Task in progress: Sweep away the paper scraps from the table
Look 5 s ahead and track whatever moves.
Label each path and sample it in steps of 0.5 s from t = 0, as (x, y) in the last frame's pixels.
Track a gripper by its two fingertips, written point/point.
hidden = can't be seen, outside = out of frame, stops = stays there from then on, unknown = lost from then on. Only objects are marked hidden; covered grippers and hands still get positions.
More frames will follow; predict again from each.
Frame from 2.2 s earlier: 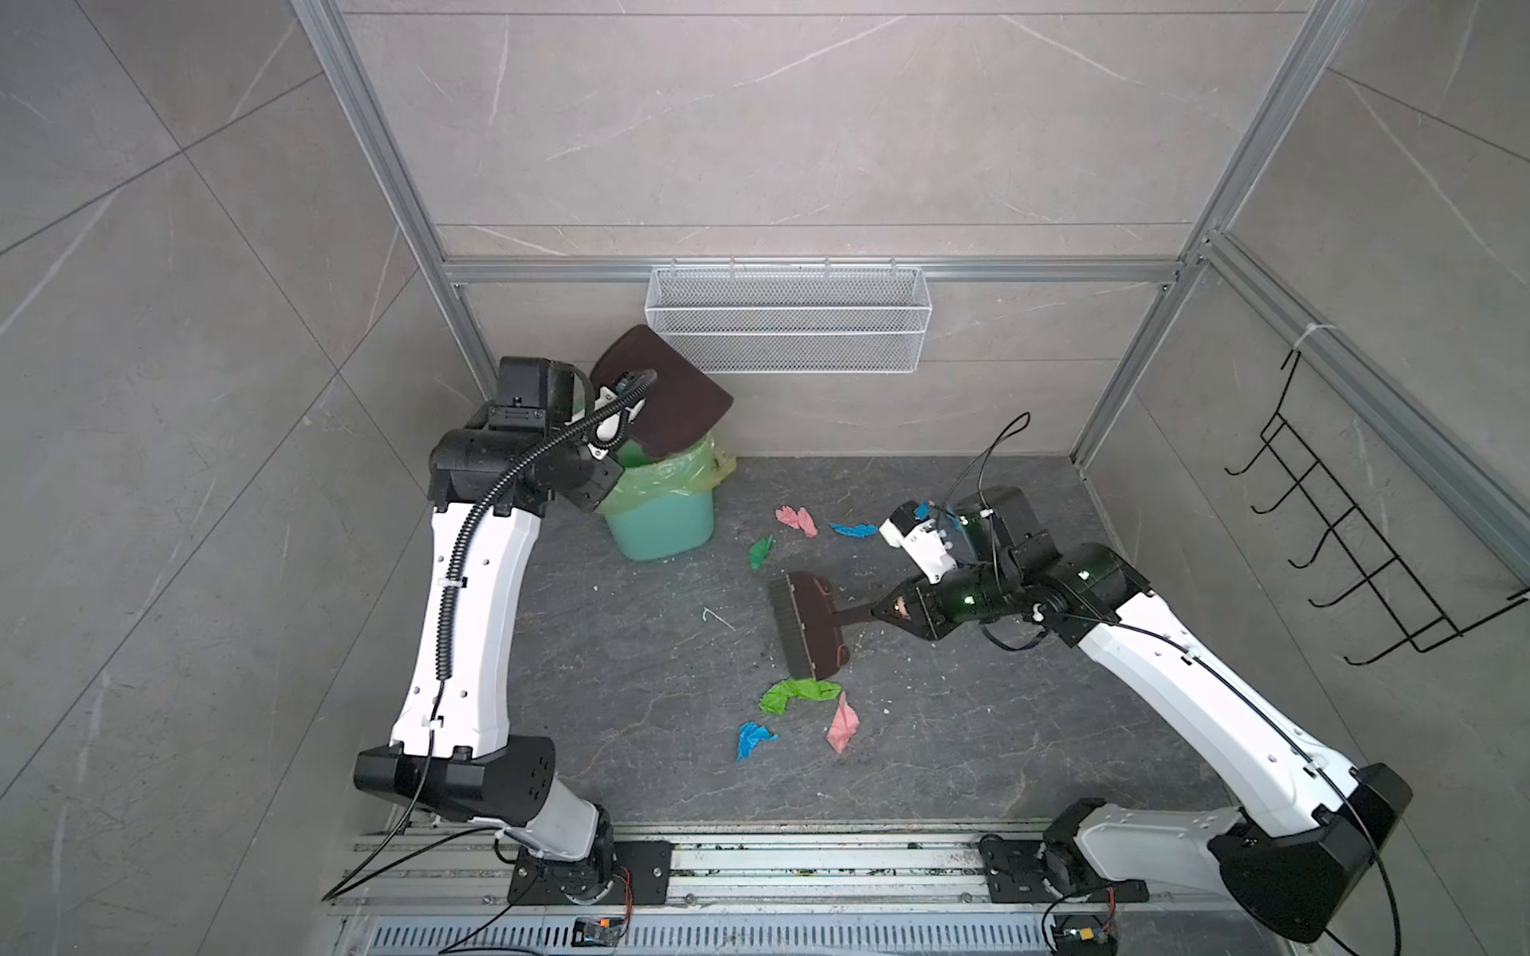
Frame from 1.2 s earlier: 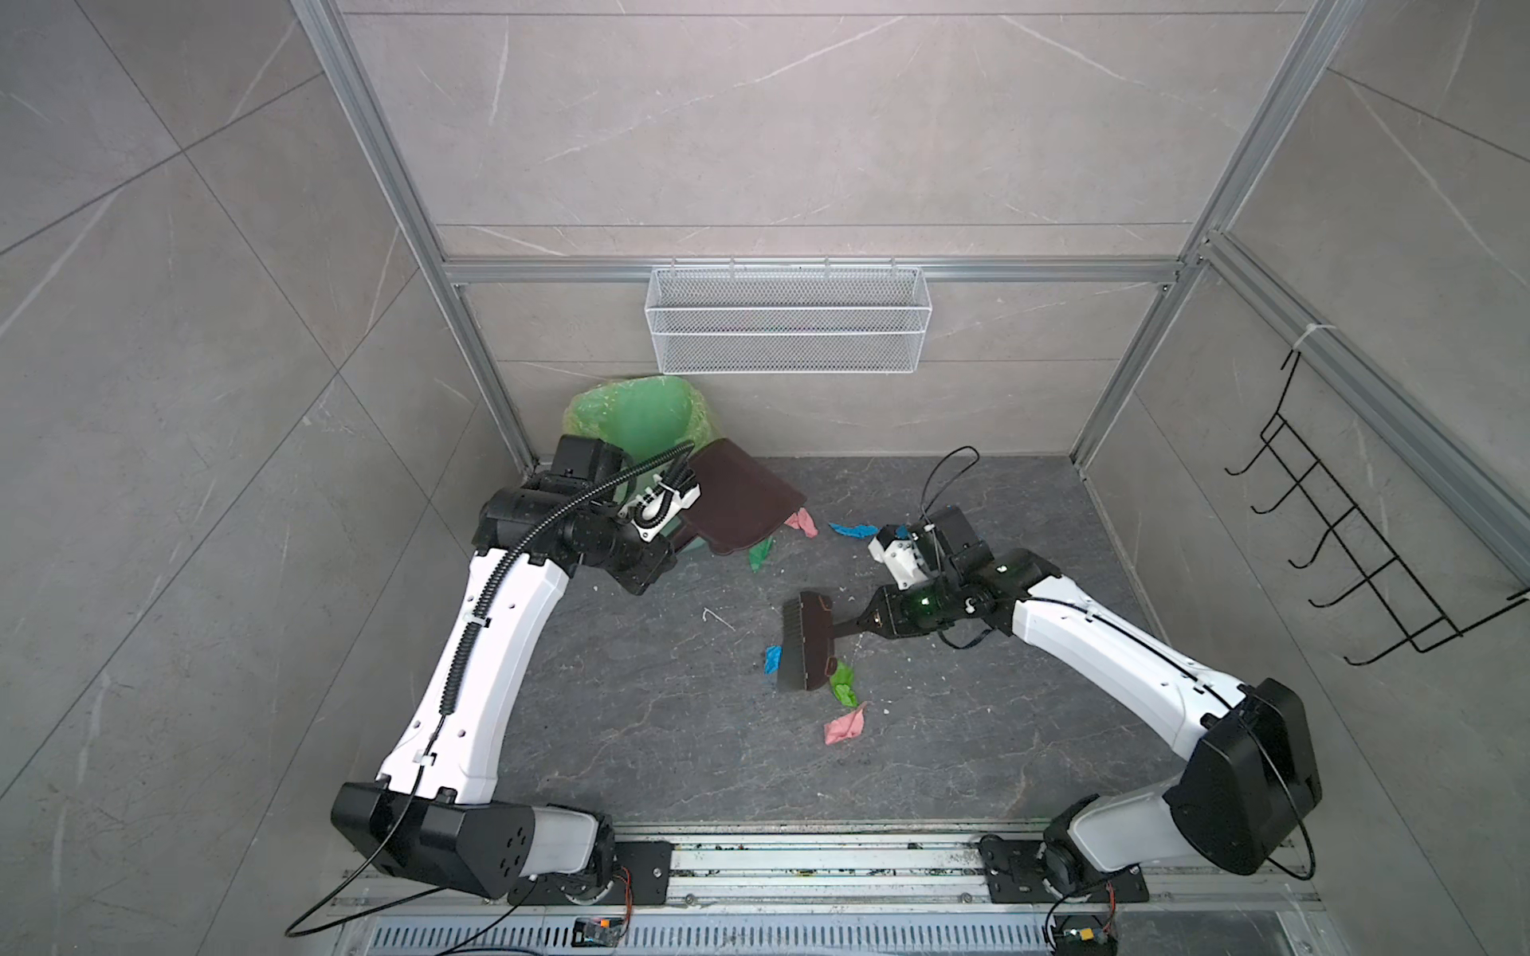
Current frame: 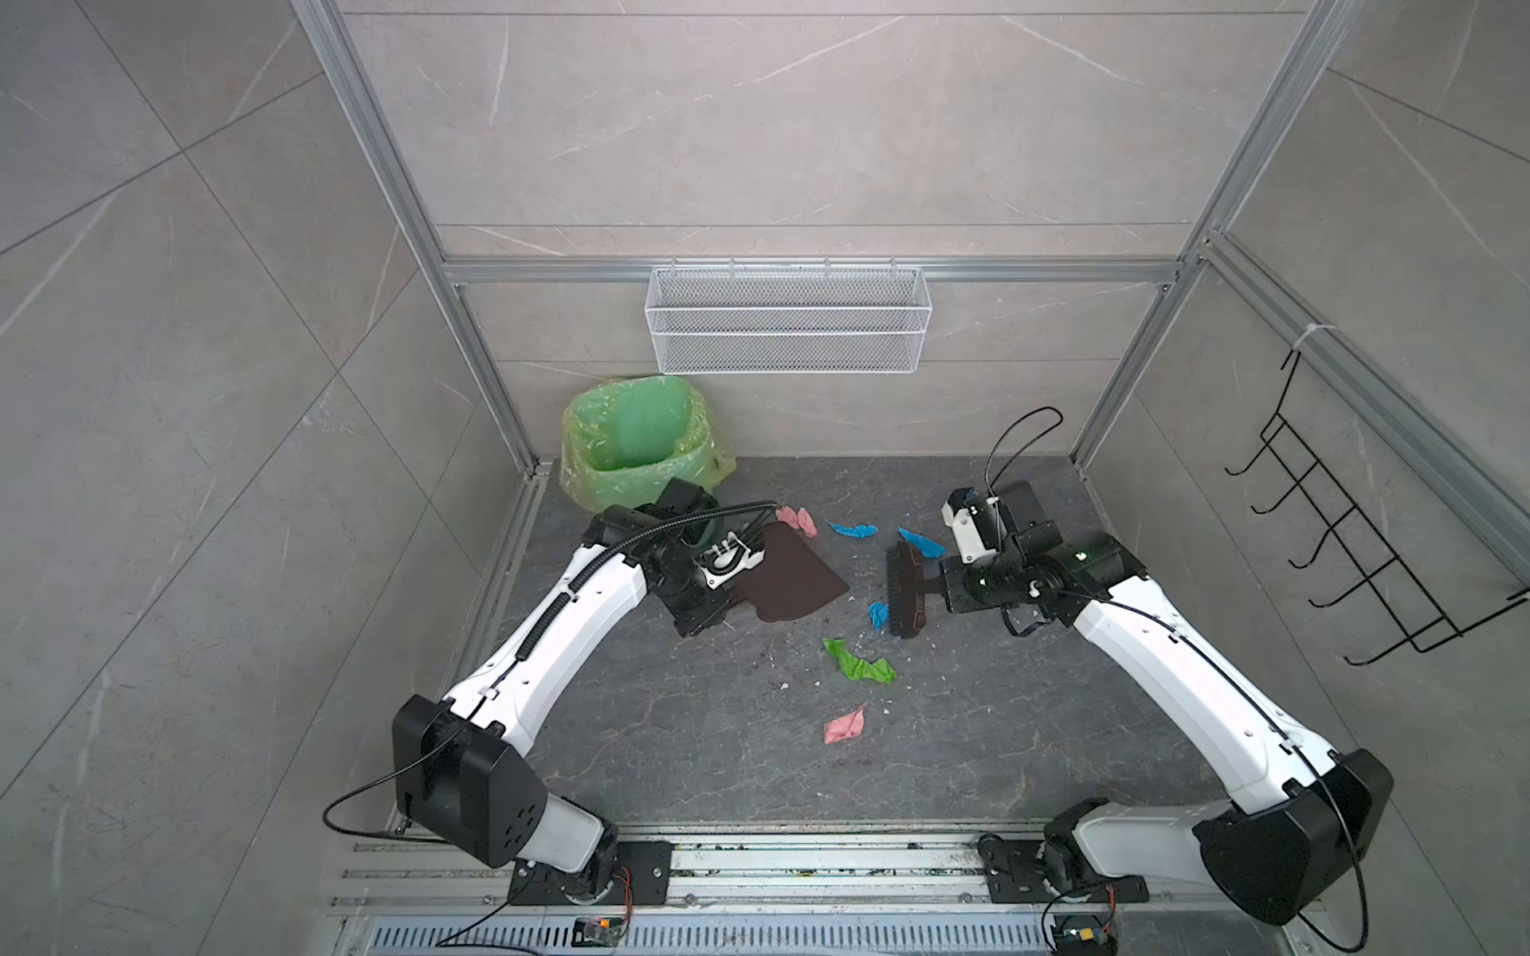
dark brown dustpan: (777, 574) (753, 619) (770, 657) (782, 663) (786, 666) (798, 657) (803, 655) (806, 655) (813, 648) (813, 639) (815, 619)
dark brown hand brush: (916, 588) (949, 571) (935, 600) (895, 636) (864, 645) (870, 620) (874, 603) (875, 588) (864, 603) (871, 591) (916, 523)
light green paper scrap: (858, 662) (858, 662) (853, 661) (841, 660) (812, 660) (806, 650) (808, 647) (810, 645) (806, 641) (801, 635) (806, 617)
blue paper scrap: (884, 614) (884, 614) (884, 614) hidden (873, 617) hidden hidden (844, 626) (829, 633) (828, 629) (839, 607)
robot's left gripper: (708, 606)/(718, 618) (685, 634)/(694, 648) (699, 662)/(704, 677) (707, 668)/(713, 683) (713, 674)/(718, 689) (726, 669)/(732, 683) (731, 667)/(739, 680) (734, 675)/(741, 688) (735, 672)/(743, 684) (740, 661)/(748, 673) (743, 647)/(751, 659)
robot's right gripper: (941, 586)/(954, 584) (965, 570)/(979, 567) (963, 600)/(978, 596) (919, 632)/(932, 626) (887, 630)/(899, 625) (891, 619)/(902, 614) (923, 547)/(936, 540) (891, 575)/(901, 567) (878, 591)/(887, 582) (891, 576)/(901, 568) (936, 530)/(950, 522)

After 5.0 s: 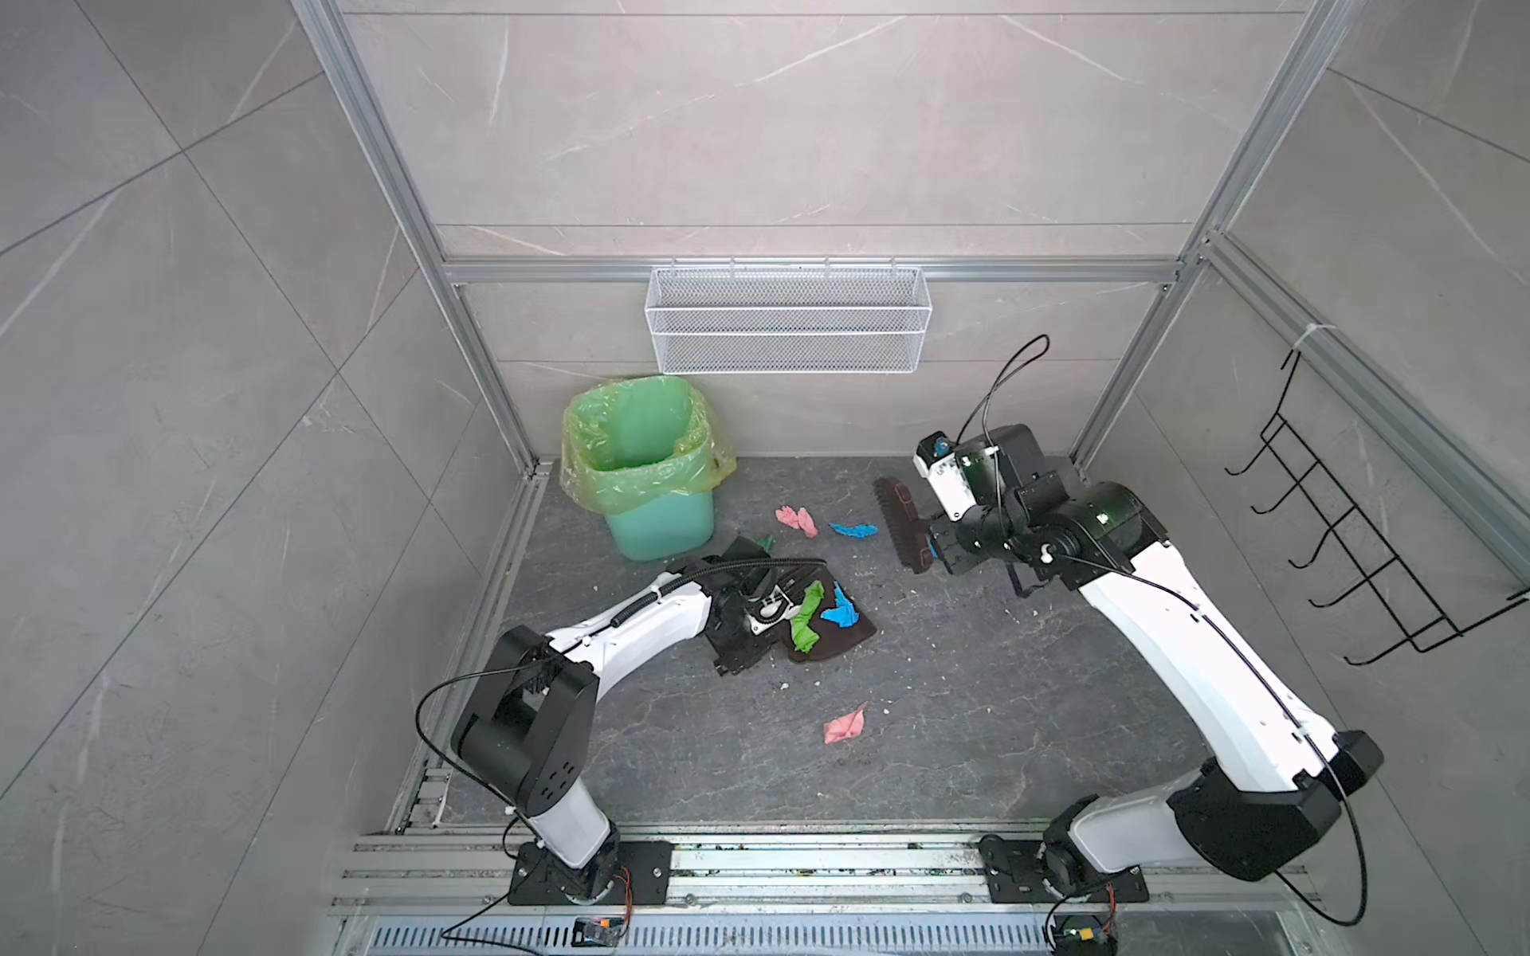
dark brown dustpan: (815, 619) (795, 546) (762, 471) (689, 426) (639, 413) (614, 419) (605, 409) (600, 390) (605, 387) (638, 390) (698, 437)
dark brown hand brush: (916, 523) (930, 528) (929, 544) (910, 561) (900, 574) (897, 574) (896, 574) (896, 574) (873, 583) (841, 645) (863, 703)
light green paper scrap: (806, 617) (782, 549) (746, 479) (674, 437) (630, 434) (609, 442) hidden hidden hidden hidden hidden
blue paper scrap: (839, 607) (814, 541) (777, 474) (705, 432) (657, 422) (628, 426) hidden hidden hidden hidden hidden
robot's left gripper: (743, 647)/(751, 659) (734, 581)/(745, 592) (688, 530)/(701, 540) (621, 499)/(637, 506) (579, 471)/(595, 478) (535, 458)/(549, 469) (532, 425)/(542, 440) (529, 413)/(536, 430) (526, 431)/(535, 447) (562, 452)/(578, 465) (621, 500)/(635, 511)
robot's right gripper: (936, 530)/(950, 522) (952, 535)/(966, 529) (944, 546)/(957, 540) (927, 559)/(941, 553) (921, 572)/(933, 566) (920, 572)/(933, 567) (918, 570)/(931, 565) (918, 572)/(930, 567) (903, 580)/(914, 574) (895, 623)/(904, 617) (903, 667)/(913, 662)

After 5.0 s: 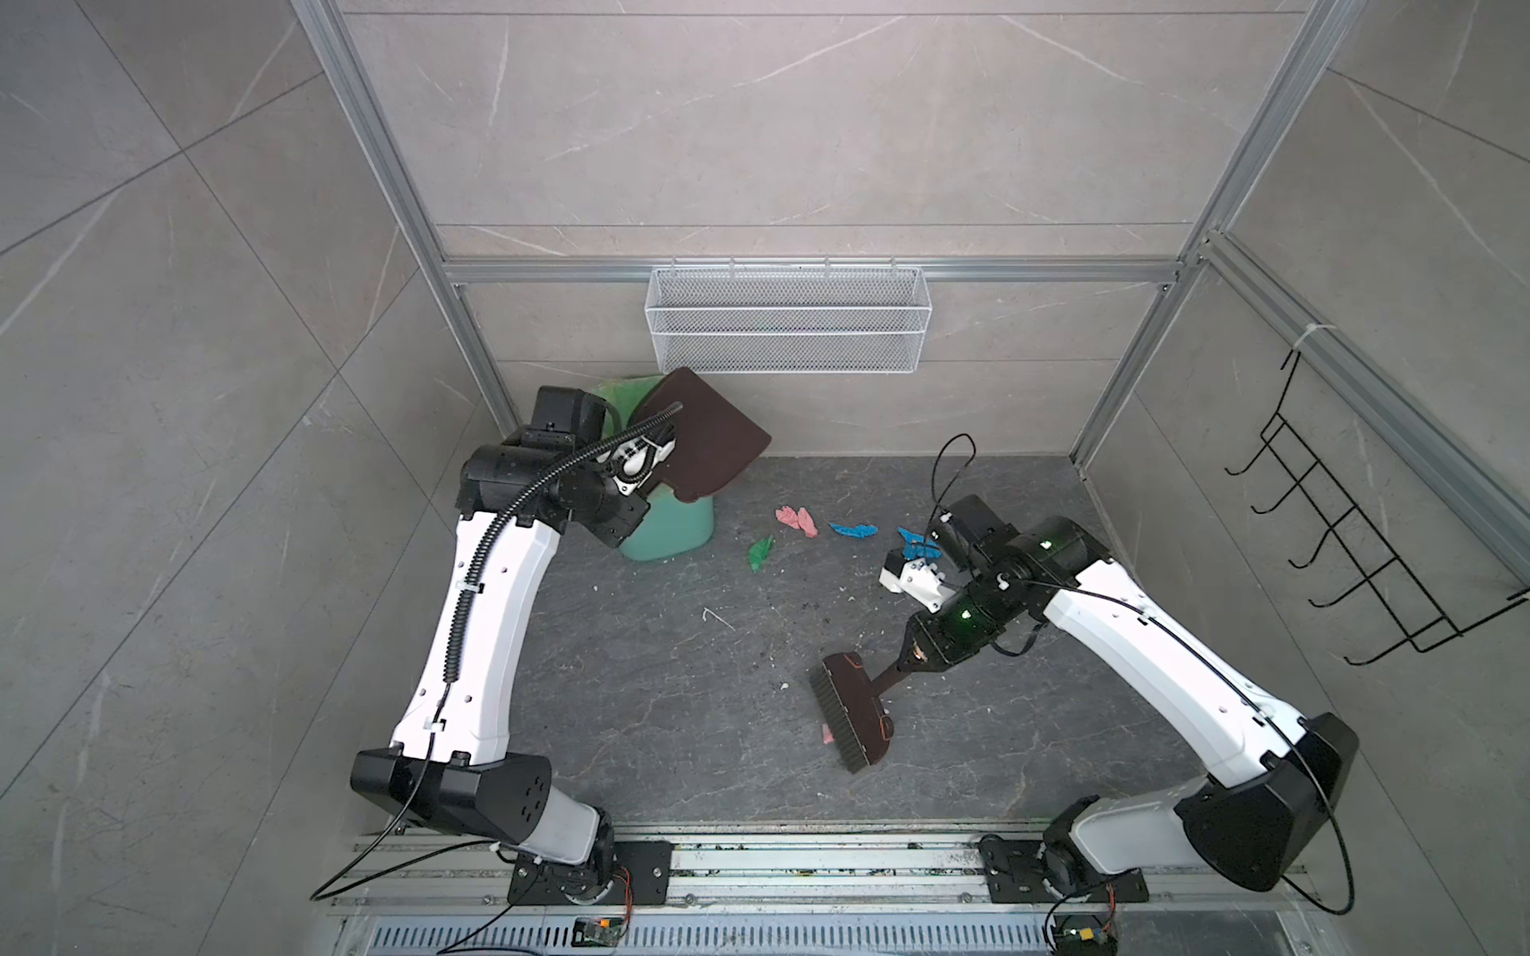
dark brown dustpan: (698, 437) (760, 511) (782, 569) (787, 607) (796, 636) (801, 643) stops
dark brown hand brush: (863, 703) (877, 636) (904, 597) (925, 569) (942, 557) (909, 578) (869, 604) (851, 609) (906, 547) (930, 526) (927, 548)
pink paper scrap: (844, 727) (853, 652) (880, 612) (884, 605) (884, 605) (880, 609) (840, 631) (801, 645) stops
robot's left gripper: (621, 500)/(635, 511) (682, 562)/(693, 575) (704, 611)/(715, 624) (716, 637)/(725, 649) (727, 654)/(735, 667) (729, 661)/(737, 674) stops
robot's right gripper: (903, 667)/(913, 662) (903, 620)/(915, 616) (921, 591)/(935, 588) (947, 572)/(961, 568) (947, 557)/(961, 552) (917, 574)/(930, 568) (889, 589)/(900, 583) (878, 589)/(888, 583) (922, 548)/(935, 542) (939, 517)/(951, 508) (928, 547)/(938, 537)

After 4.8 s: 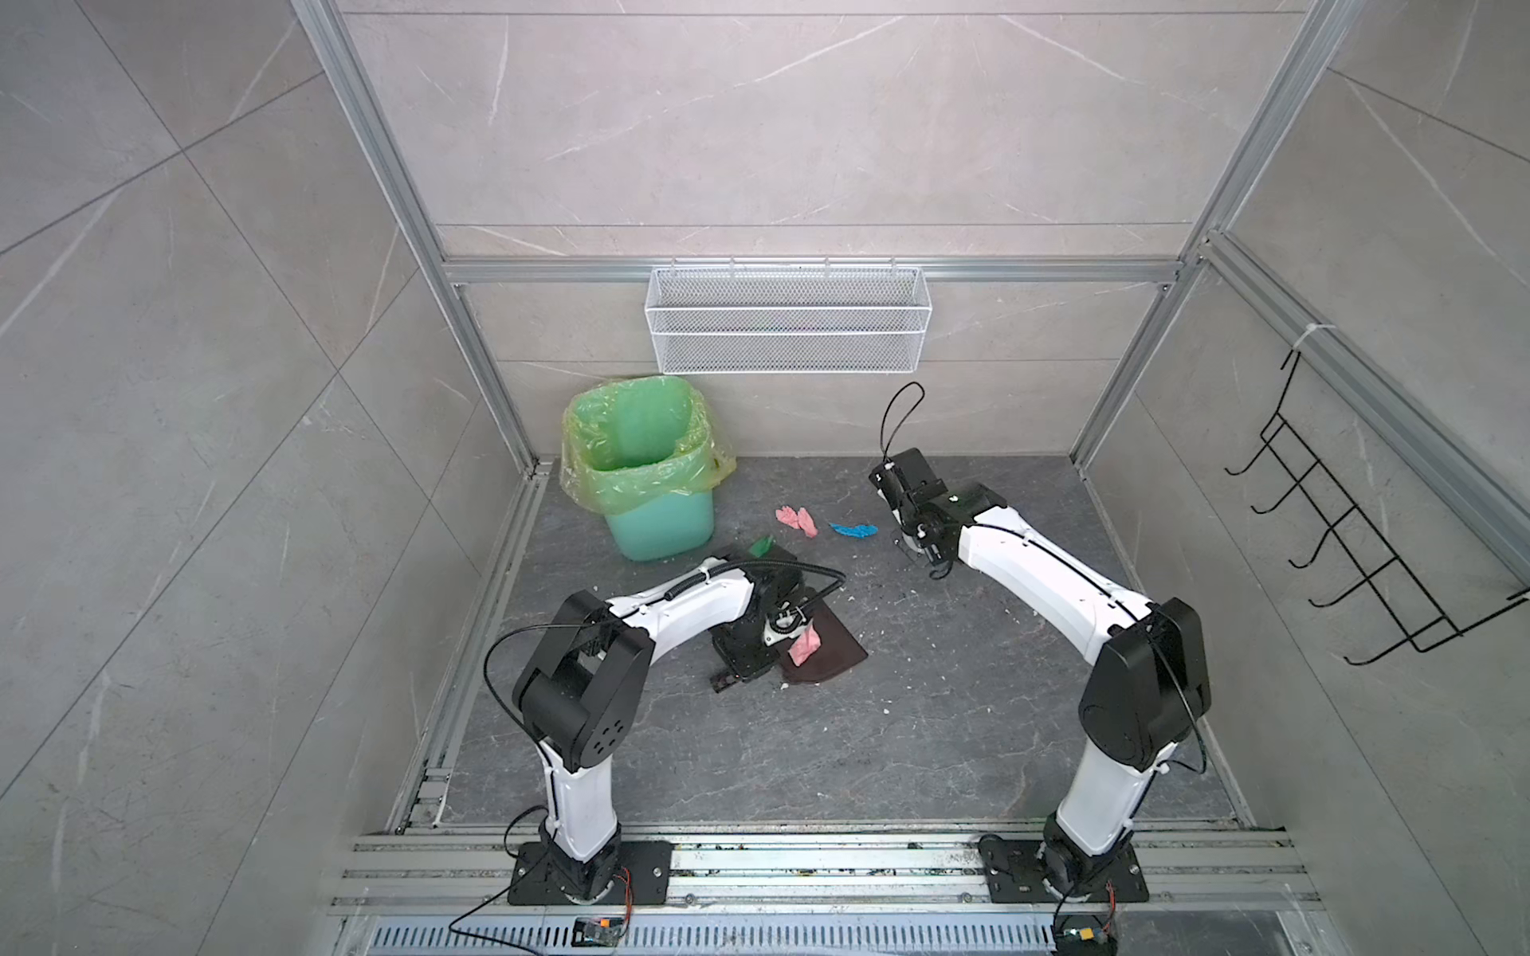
dark brown dustpan: (808, 643) (808, 643) (808, 643) (808, 643) (808, 643) (808, 642) (810, 638) (818, 621) (810, 562) (749, 466) (671, 425)
dark brown hand brush: (927, 531) (927, 574) (896, 599) (891, 586) (883, 591) (863, 608) (875, 592) (918, 562) stops
pink paper scrap: (803, 643) (803, 643) (803, 643) (803, 643) (803, 643) (801, 646) (799, 647) (803, 631) (796, 571) (735, 484) (663, 448)
long blue paper scrap: hidden hidden (844, 621) (844, 621) (844, 621) (826, 626) (809, 629) (815, 614) (806, 550) (741, 458) (665, 422)
robot's left gripper: (738, 666)/(746, 679) (739, 666)/(747, 678) (739, 665)/(747, 677) (739, 665)/(747, 677) (739, 665)/(747, 677) (739, 665)/(747, 677) (743, 658)/(752, 670) (746, 645)/(755, 657) (736, 594)/(747, 606) (683, 520)/(696, 530) (607, 485)/(622, 494)
robot's right gripper: (931, 531)/(941, 522) (922, 573)/(930, 563) (901, 600)/(910, 589) (899, 591)/(909, 580) (894, 592)/(904, 581) (862, 598)/(872, 589) (887, 583)/(898, 574) (931, 563)/(944, 556) stops

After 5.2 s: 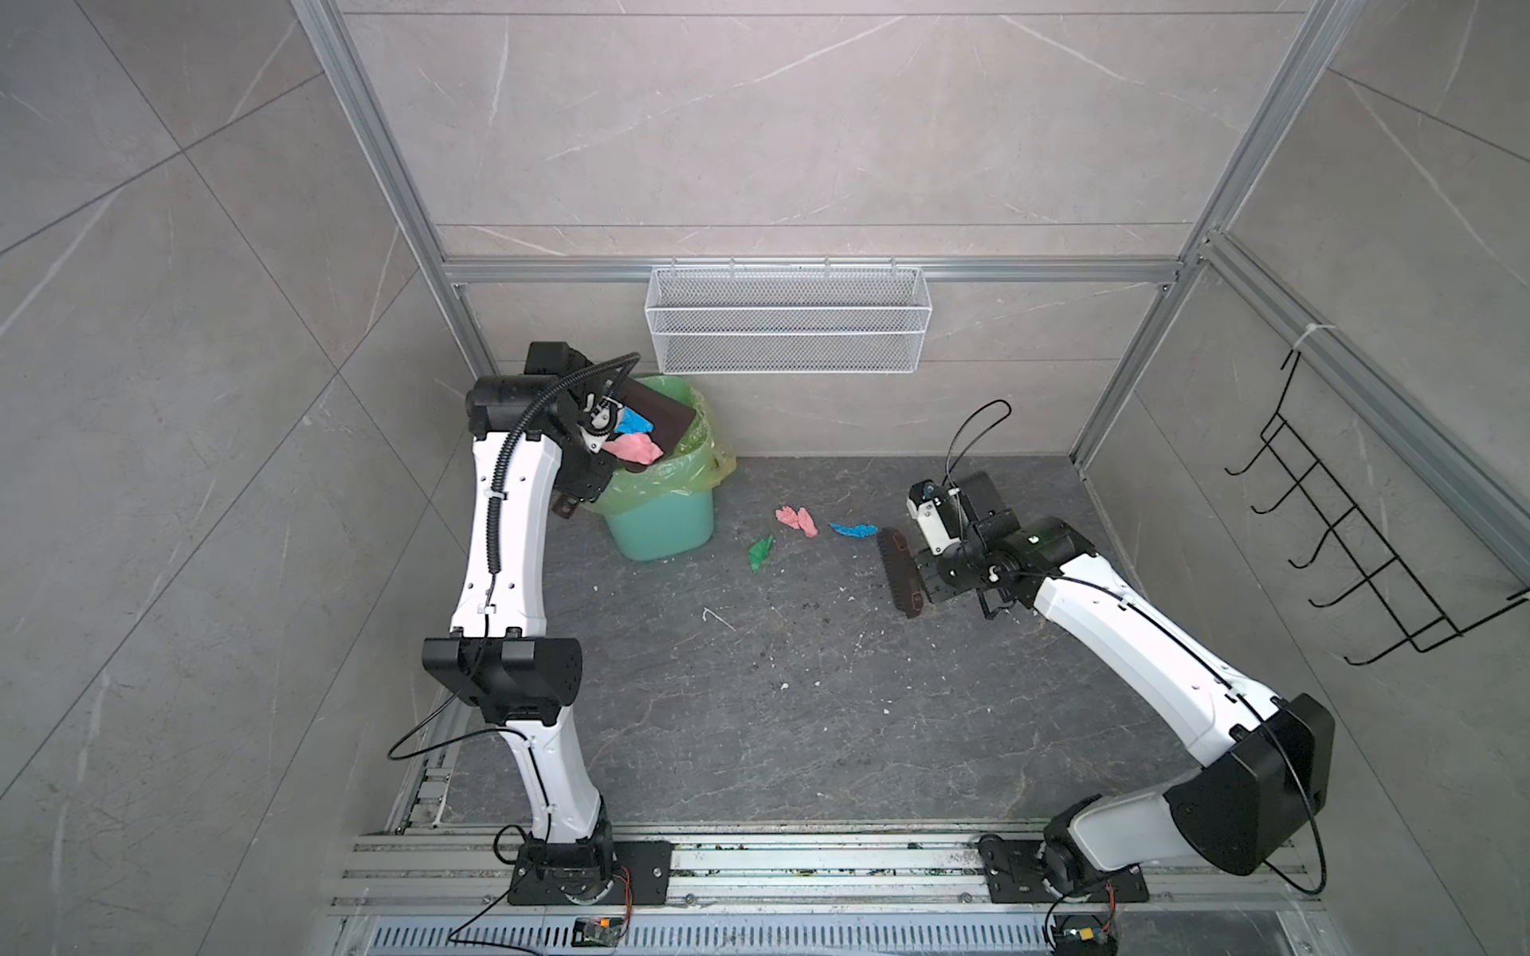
dark brown dustpan: (636, 423) (612, 413) (601, 392) (593, 368) (595, 378) (590, 349) (626, 386) (661, 434) (694, 490) (713, 508) (717, 515)
dark brown hand brush: (911, 571) (909, 571) (906, 571) (904, 571) (901, 571) (899, 569) (877, 566) (850, 553) (818, 528) (790, 516) (817, 536)
pink paper scrap: (631, 447) (610, 435) (603, 432) (607, 418) hidden hidden hidden hidden hidden hidden hidden
robot's left gripper: (575, 481)/(591, 489) (548, 464)/(564, 472) (528, 443)/(541, 455) (521, 407)/(531, 421) (523, 405)/(531, 421) (518, 402)/(532, 416) (577, 464)/(593, 473) (606, 502)/(622, 511) (642, 569)/(657, 576) (661, 583)/(675, 589) (666, 588)/(680, 594)
robot's right gripper: (924, 571)/(937, 565) (921, 571)/(934, 565) (919, 571)/(932, 565) (918, 570)/(931, 565) (916, 571)/(929, 565) (915, 571)/(928, 565) (899, 570)/(912, 565) (889, 553)/(900, 550) (856, 529)/(866, 531) (827, 510)/(836, 513) (853, 536)/(862, 539)

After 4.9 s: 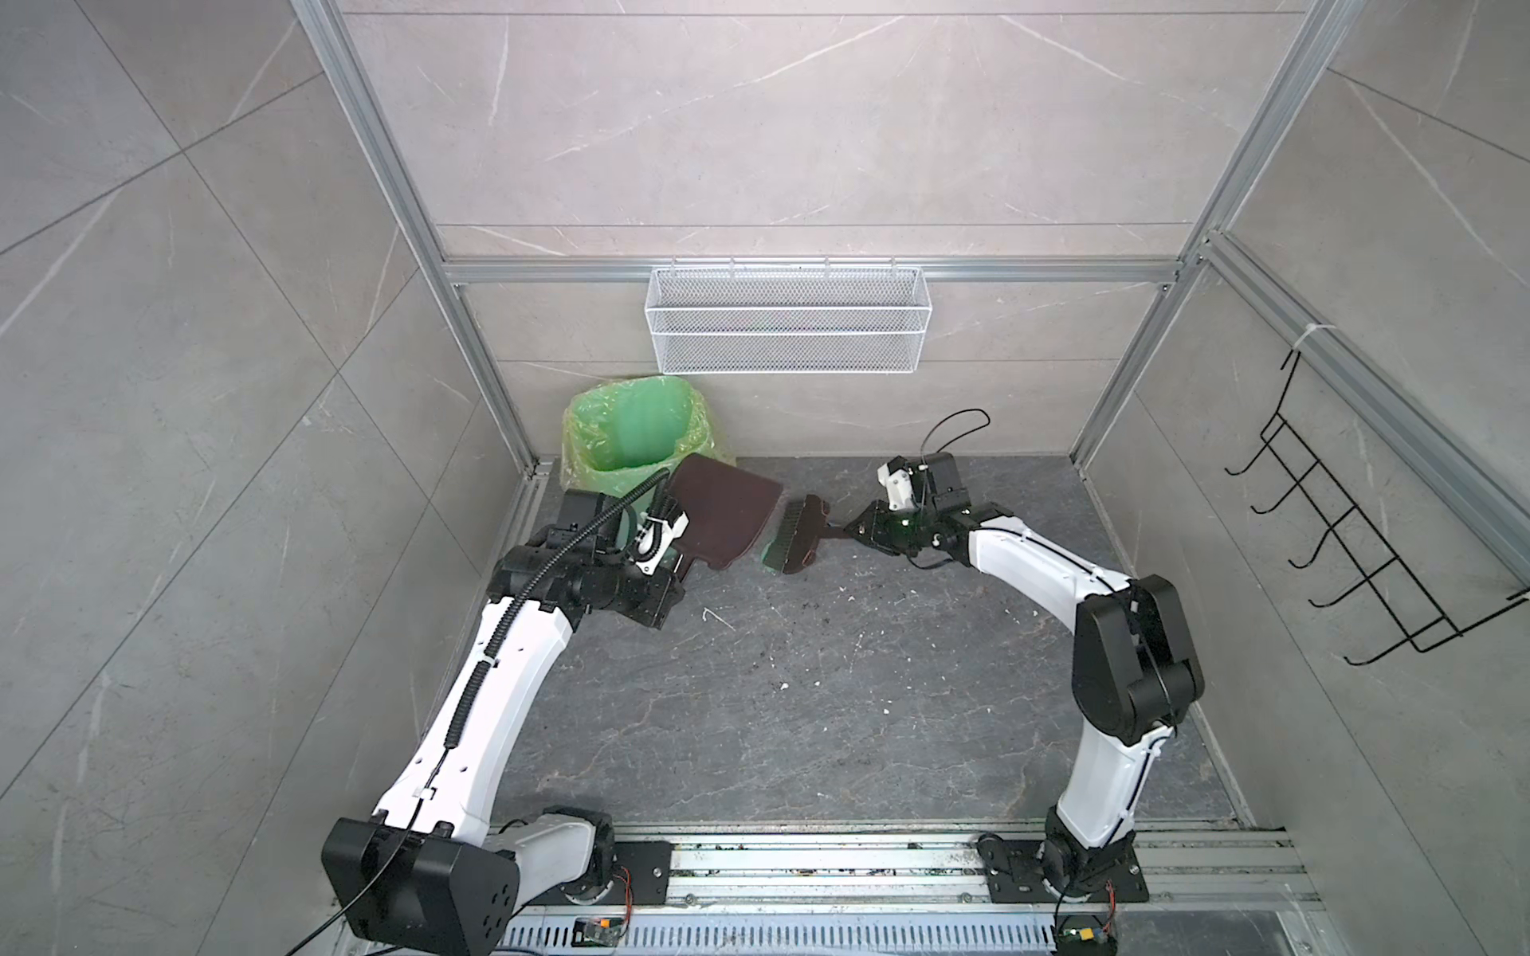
dark brown dustpan: (715, 514) (728, 519) (744, 532) (750, 553) (747, 564) (743, 574) (743, 579) (749, 588) (765, 608) (779, 636) (777, 655)
dark brown hand brush: (810, 533) (857, 557) (874, 540) (872, 501) (859, 503) (860, 503) (854, 548) (871, 555) (897, 539) (907, 544) (894, 583)
twisted pink paper scrap: hidden hidden (847, 543) (849, 543) (851, 543) (852, 545) (860, 589) (869, 603) stops
dark green paper scrap: (772, 554) (820, 587) (841, 599) (841, 595) (841, 595) (842, 597) (845, 623) stops
robot's left gripper: (665, 587)/(679, 594) (678, 591)/(692, 597) (694, 597)/(707, 604) (699, 616)/(713, 622) (698, 624)/(711, 631) (692, 633)/(706, 640) (692, 633)/(706, 640) (697, 637)/(710, 645) (700, 644)/(711, 654) (711, 656)/(719, 669) (706, 665)/(713, 678)
robot's right gripper: (847, 531)/(856, 534) (895, 559)/(906, 561) (908, 530)/(920, 530) (902, 503)/(913, 500) (880, 504)/(892, 499) (880, 507)/(891, 502) (886, 557)/(896, 551) (892, 561)/(903, 554) (923, 544)/(936, 538) (929, 532)/(941, 525) (908, 577)/(919, 568)

